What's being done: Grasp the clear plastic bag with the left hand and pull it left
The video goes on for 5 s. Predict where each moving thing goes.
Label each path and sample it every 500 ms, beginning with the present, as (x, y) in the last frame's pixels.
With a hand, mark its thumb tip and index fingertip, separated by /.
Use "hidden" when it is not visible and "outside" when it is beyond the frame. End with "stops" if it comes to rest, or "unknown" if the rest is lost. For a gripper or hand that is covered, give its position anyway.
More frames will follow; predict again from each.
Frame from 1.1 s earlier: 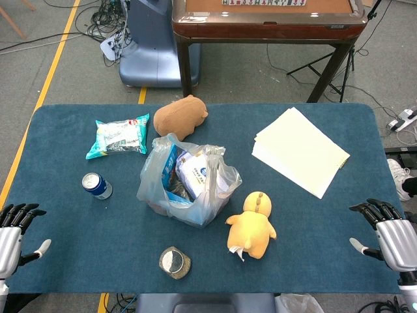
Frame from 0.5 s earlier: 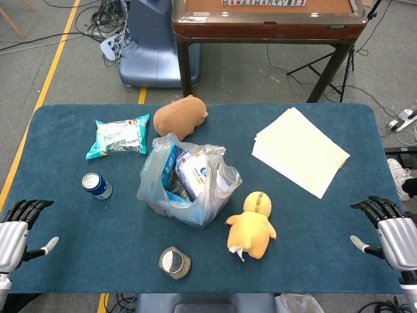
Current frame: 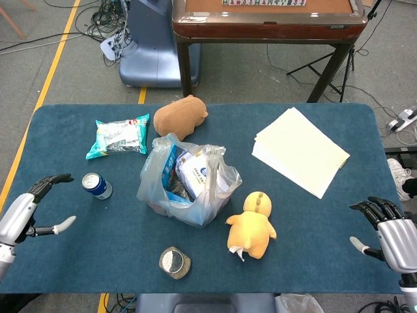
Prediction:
clear plastic bag with groceries: (188, 182) (188, 182) (188, 182) (189, 182) (190, 183) (191, 183) (194, 185) (198, 191) (200, 199) (197, 198) (184, 184)
yellow plush duck: (251, 226) (251, 226) (251, 226) (251, 226) (251, 226) (251, 226) (251, 226) (253, 227) (256, 228) (259, 229) (244, 230)
left robot hand: (75, 217)/(74, 179) (108, 187)/(128, 158) (149, 181)/(173, 159) (171, 179)/(197, 164) (197, 185)/(218, 176) (204, 176)/(218, 181) (203, 168)/(221, 186) (207, 175)/(203, 194) (209, 185)/(176, 196) (197, 166)/(159, 183) (179, 152)/(139, 173)
right robot hand: (351, 238)/(349, 207) (354, 239)/(353, 208) (358, 241)/(358, 209) (362, 242)/(363, 210) (366, 243)/(367, 211) (366, 243)/(368, 212) (367, 243)/(369, 212) (366, 242)/(368, 211) stops

